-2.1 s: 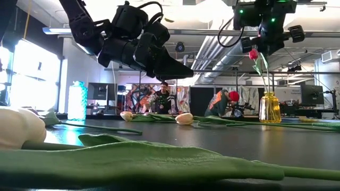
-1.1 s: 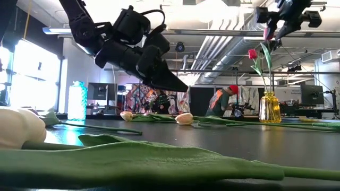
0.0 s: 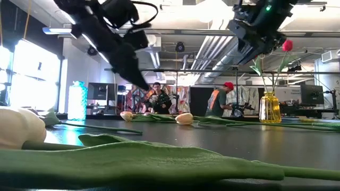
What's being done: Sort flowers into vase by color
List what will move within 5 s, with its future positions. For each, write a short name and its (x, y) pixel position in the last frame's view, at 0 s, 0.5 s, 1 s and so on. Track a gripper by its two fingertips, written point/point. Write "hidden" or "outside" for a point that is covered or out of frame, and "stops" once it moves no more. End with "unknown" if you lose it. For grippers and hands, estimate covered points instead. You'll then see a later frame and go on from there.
red tulip: (69, 123) (69, 123) (69, 123) (67, 123) (71, 121) (84, 120) (100, 122) (116, 124) (116, 124) (116, 124) (122, 115)
long green tulip stem: (88, 126) (88, 126) (88, 126) (86, 127) (91, 128) (96, 129) stops
left gripper: (148, 89)/(149, 89) (98, 88)/(100, 88) (77, 112)/(82, 110) (68, 124)/(77, 122) (81, 121)/(87, 120) (94, 118)/(100, 117) (99, 119)/(107, 116) (103, 119)/(114, 115) (93, 109)/(102, 104) (94, 108)/(102, 104) (102, 100)/(107, 97)
right gripper: (237, 64)/(242, 65) (200, 83)/(203, 84) (167, 91)/(171, 93) (161, 100)/(164, 102) (165, 100)/(168, 102) (164, 98)/(168, 100) (157, 95)/(163, 97) (150, 91)/(157, 94) (121, 112)/(128, 115) (112, 125)/(116, 127) (123, 116)/(126, 119)

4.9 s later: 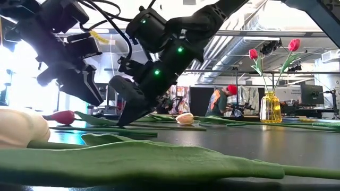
red tulip: (116, 123) (147, 84) (178, 46) (197, 20) (197, 14) (197, 8) (180, 11) (188, 45) (190, 54) (190, 54) (201, 42)
peach tulip: (219, 121) (219, 121) (219, 121) (219, 121) (219, 121) (219, 121) (219, 121) (222, 121) (224, 120) stops
left gripper: (97, 106)/(103, 102) (121, 78)/(125, 78) (145, 50)/(147, 54) (171, 27)/(171, 34) (198, 14)/(198, 20) (201, 12)/(201, 17) (202, 29)/(201, 33) (201, 36)/(200, 39) (200, 39)/(199, 42) (200, 41)/(199, 45) (197, 50)/(196, 54)
right gripper: (117, 125)/(120, 127) (145, 83)/(148, 85) (173, 42)/(175, 44) (190, 12)/(192, 14) (190, 0)/(192, 0) (193, 0)/(195, 0) (183, 0)/(185, 0) (180, 19)/(182, 22) (188, 13)/(190, 21) (174, 14)/(175, 20) (183, 11)/(185, 14)

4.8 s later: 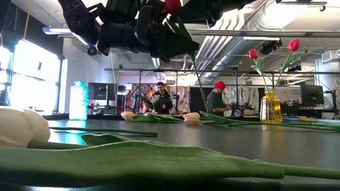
red tulip: (190, 54) (217, 24) (257, 29) (258, 42) (260, 56) (263, 65) (264, 68) (266, 70) (267, 72) (269, 71) (270, 70)
left gripper: (199, 45)/(198, 49) (194, 58)/(192, 62) (186, 67)/(185, 70) (186, 67)/(185, 70) (186, 68)/(184, 71) (185, 71)/(183, 74) (184, 74)/(183, 77) (183, 75)/(182, 79) stops
right gripper: (169, 17)/(171, 20) (203, 2)/(205, 4) (248, 0)/(251, 0) (250, 12)/(253, 13) (253, 27)/(257, 28) (257, 39)/(262, 39) (261, 38)/(266, 38) (263, 42)/(269, 43) (265, 48)/(271, 48) (266, 46)/(274, 45) (266, 40)/(276, 39)

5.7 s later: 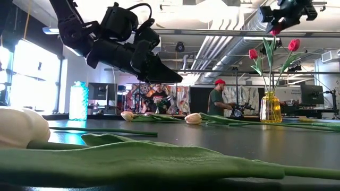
left gripper: (182, 78)/(181, 81) (182, 79)/(181, 82) (180, 83)/(179, 85) (171, 82)/(169, 84) (161, 85)/(160, 87) (150, 95)/(150, 95) (133, 91)/(135, 89) (129, 82)/(131, 80) (134, 77)/(136, 75) (139, 76)/(141, 73) (142, 86)/(144, 84)
right gripper: (267, 32)/(280, 30) (263, 21)/(280, 22) (245, 10)/(254, 19) (228, 15)/(234, 22) (232, 52)/(236, 55) (235, 83)/(239, 85) (196, 93)/(200, 96) (184, 101)/(190, 103) (206, 109)/(212, 109) (224, 115)/(230, 114) (223, 114)/(228, 113)

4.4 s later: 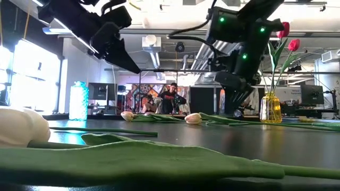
peach tulip: (227, 120) (225, 117) (223, 114) (209, 84) (189, 34) (183, 29) (187, 32) (182, 31) (179, 33) (179, 35) (160, 33)
left gripper: (138, 74)/(140, 71) (142, 84)/(144, 81) (145, 94)/(147, 92) (155, 96)/(156, 94) (175, 62)/(173, 68) (182, 45)/(180, 52) (184, 38)/(182, 45) (184, 36)/(182, 42) (183, 30)/(183, 37) (183, 34)/(183, 39) (163, 36)/(162, 39)
right gripper: (224, 115)/(231, 114) (223, 114)/(228, 113) (222, 112)/(226, 112) (201, 76)/(204, 77) (181, 21)/(183, 23) (176, 13)/(178, 16) (184, 19)/(185, 21) (178, 12)/(180, 14) (176, 11)/(177, 14) (176, 15)/(177, 18) (183, 29)/(188, 34)

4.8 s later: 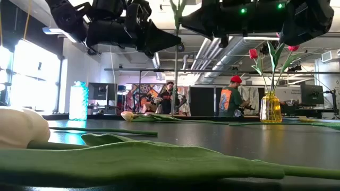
peach tulip: (177, 37) (134, 27) (103, 22) (103, 22) (104, 23) (105, 25) (97, 31) (89, 44) (88, 62) (87, 67) (87, 68)
left gripper: (181, 39)/(180, 42) (137, 32)/(136, 34) (105, 27)/(105, 29) (105, 27)/(105, 29) (106, 28)/(106, 29) (108, 30)/(107, 32) (99, 34)/(99, 37) (91, 44)/(90, 46) (90, 58)/(89, 60) (88, 69)/(82, 72) (86, 63)/(79, 67)
right gripper: (178, 20)/(182, 25) (190, 43)/(197, 48) (193, 64)/(204, 68) (192, 65)/(203, 69) (191, 67)/(202, 71) (191, 70)/(202, 73) (192, 71)/(202, 75) (192, 74)/(201, 77) (192, 76)/(200, 80) (193, 80)/(201, 83) (195, 86)/(202, 89)

